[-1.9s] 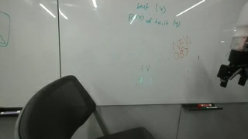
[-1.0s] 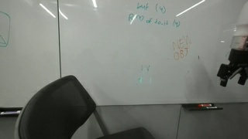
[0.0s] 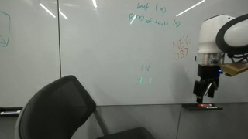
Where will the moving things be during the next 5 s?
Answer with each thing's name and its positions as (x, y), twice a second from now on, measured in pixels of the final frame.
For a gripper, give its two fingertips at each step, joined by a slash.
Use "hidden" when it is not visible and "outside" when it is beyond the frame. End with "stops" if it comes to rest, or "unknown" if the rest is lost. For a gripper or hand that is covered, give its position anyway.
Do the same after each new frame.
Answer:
gripper: (211, 96)/(201, 102) (190, 106)/(184, 114) (172, 121)/(169, 130) (160, 133)/outside (152, 135)/outside (148, 137)/outside outside outside outside outside outside

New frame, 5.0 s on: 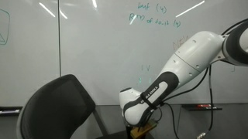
green and white marker: hidden hidden (145, 125) (157, 111) (165, 98) (168, 85) (166, 78) (164, 78) (166, 82) (169, 83) (172, 80)
gripper: outside outside (147, 128)/(144, 130) (158, 115)/(156, 116) (167, 101)/(165, 102) (170, 88)/(168, 89) (167, 79)/(166, 81) (166, 79)/(164, 81) (167, 84)/(165, 85) (171, 85)/(170, 86) (174, 79)/(173, 81)

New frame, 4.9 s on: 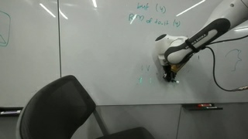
green and white marker: (171, 80) (172, 79) (170, 77) (171, 72) (170, 72) (168, 71) (167, 73) (165, 71) (165, 69) (166, 67) (166, 65)
gripper: (174, 81)/(172, 82) (175, 79)/(173, 81) (173, 79)/(172, 80) (174, 74)/(172, 76) (171, 75)/(170, 77) (171, 74)/(170, 75) (169, 75)/(168, 77) (168, 74)/(167, 75) (168, 73)/(168, 73) (169, 71)/(169, 72) (169, 68)/(169, 69)

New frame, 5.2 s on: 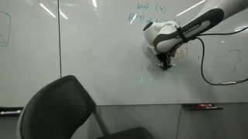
green and white marker: (166, 65) (167, 65) (168, 68) (167, 72) (172, 75) (179, 78) (184, 86) (185, 97) (182, 111) (175, 125) (163, 133)
gripper: (170, 68)/(169, 69) (171, 68)/(170, 68) (172, 70)/(171, 71) (170, 75)/(170, 76) (172, 76)/(172, 77) (181, 78)/(181, 79) (188, 90)/(187, 91) (189, 102)/(188, 103) (185, 118)/(185, 118) (179, 132)/(179, 133) outside

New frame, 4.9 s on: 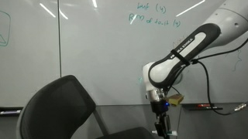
green and white marker: (164, 133) (155, 137) (148, 137) hidden hidden hidden hidden hidden hidden hidden hidden
gripper: outside outside outside outside outside outside outside outside outside outside (149, 137)/outside

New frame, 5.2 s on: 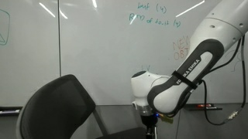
gripper: (155, 134)/outside (167, 123)/(166, 136) (180, 115)/(179, 127) (190, 112)/(188, 125) (190, 113)/(189, 126) (182, 112)/(180, 124) (165, 114)/(164, 126) (155, 121)/(155, 134) (151, 132)/outside outside outside

